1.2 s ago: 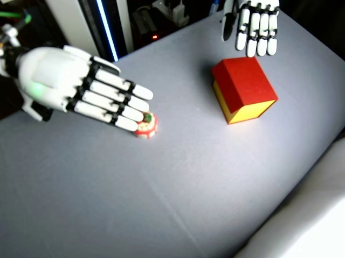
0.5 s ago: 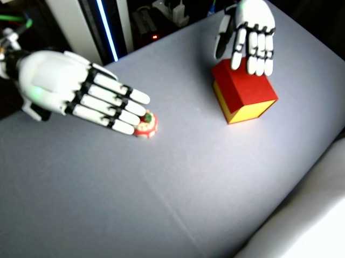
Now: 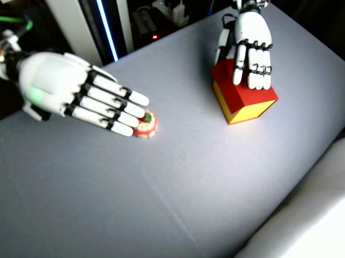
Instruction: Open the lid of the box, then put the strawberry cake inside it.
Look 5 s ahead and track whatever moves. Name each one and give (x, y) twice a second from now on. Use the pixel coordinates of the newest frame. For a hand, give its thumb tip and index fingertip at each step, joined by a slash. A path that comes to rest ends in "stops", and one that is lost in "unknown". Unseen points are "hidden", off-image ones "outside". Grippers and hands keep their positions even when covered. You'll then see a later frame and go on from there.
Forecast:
yellow box with red lid: (244, 90) (250, 94) (253, 95) (271, 90) (264, 96) (260, 99) stops
strawberry cake: (145, 124) (145, 124) (145, 124) (145, 124) (145, 124) (145, 124) (145, 124) hidden hidden hidden (256, 77)
left robot hand: (116, 82)/(148, 103) (115, 85)/(146, 105) (115, 86)/(144, 106) (114, 87)/(143, 108) (114, 86)/(143, 106) (121, 94)/(152, 108) (135, 110)/(164, 118) (145, 112)/(163, 122) (182, 91)/(198, 95) (233, 70)/(253, 69) (257, 69)/(278, 67)
right robot hand: (217, 66)/(236, 84) (232, 59)/(268, 68) (249, 48)/(299, 56) (284, 44)/(341, 49) (285, 47)/(342, 49) (271, 48)/(316, 48) (245, 42)/(272, 44) (240, 36)/(266, 39) (239, 36)/(266, 41) (235, 37)/(261, 46) (231, 40)/(258, 52)

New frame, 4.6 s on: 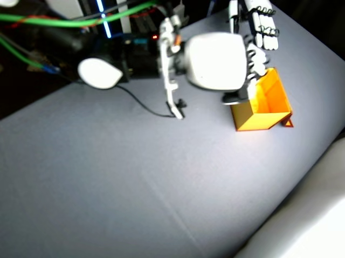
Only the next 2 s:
strawberry cake: hidden (256, 77) (262, 87) (258, 92) (253, 93)
left robot hand: (244, 66)/(264, 64) (261, 70)/(282, 67) (264, 81)/(290, 79) (266, 82)/(302, 73) (250, 68)/(292, 57)
right robot hand: (233, 37)/(259, 47) (230, 40)/(257, 54) stops

